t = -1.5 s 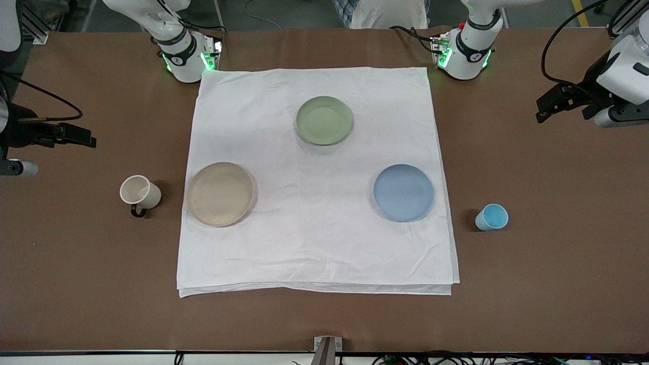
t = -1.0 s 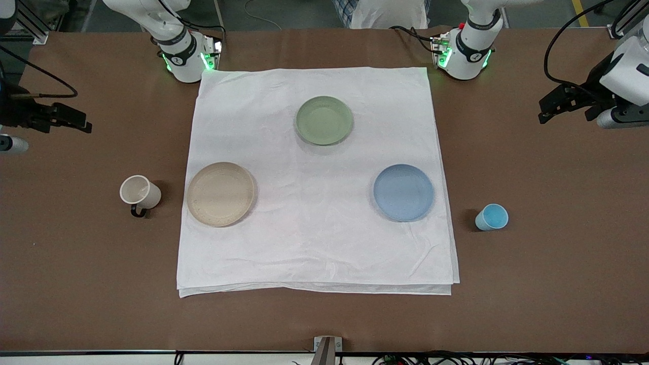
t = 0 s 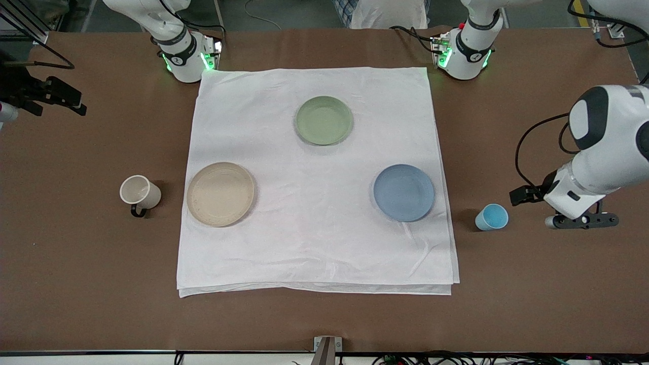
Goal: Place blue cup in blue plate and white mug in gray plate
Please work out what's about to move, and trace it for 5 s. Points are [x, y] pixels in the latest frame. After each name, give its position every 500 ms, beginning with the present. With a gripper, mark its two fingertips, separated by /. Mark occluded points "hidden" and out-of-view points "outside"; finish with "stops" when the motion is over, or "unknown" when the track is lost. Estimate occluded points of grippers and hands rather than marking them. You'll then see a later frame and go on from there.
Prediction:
blue cup: [492, 217] [492, 217] [492, 217] [469, 213] [428, 201] [407, 194] stops
white mug with black handle: [140, 194] [140, 194] [140, 194] [140, 194] [141, 192] [144, 190] [157, 183] [195, 179] [216, 180] stops
robot's left gripper: [514, 203]/[548, 201] [500, 221]/[527, 218] [494, 218]/[509, 217] [484, 217]/[485, 217] [426, 199]/[427, 198] [413, 193]/[417, 192] [436, 200]/[462, 192] [506, 182]/[545, 175] [532, 129]/[575, 125] [532, 113]/[575, 110] [530, 113]/[574, 113]
robot's right gripper: [43, 113]/[84, 112] [40, 111]/[81, 110] [45, 124]/[85, 123] [83, 203]/[115, 205] [118, 208]/[144, 211] [133, 203]/[146, 205] [145, 200]/[150, 200] [205, 190]/[210, 191] [208, 195]/[213, 196] [182, 196]/[206, 199] [84, 175]/[118, 177]

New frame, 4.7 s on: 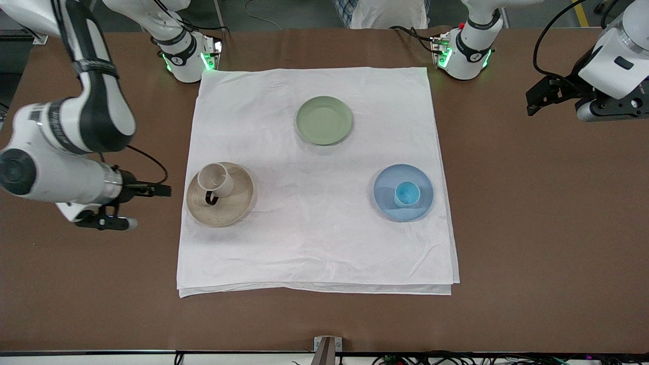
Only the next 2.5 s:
robot's right gripper: [134, 190]/[165, 192] [66, 159]/[101, 161] [47, 150]/[85, 153] [61, 146]/[98, 148] [62, 127]/[99, 129] [41, 98]/[81, 101]

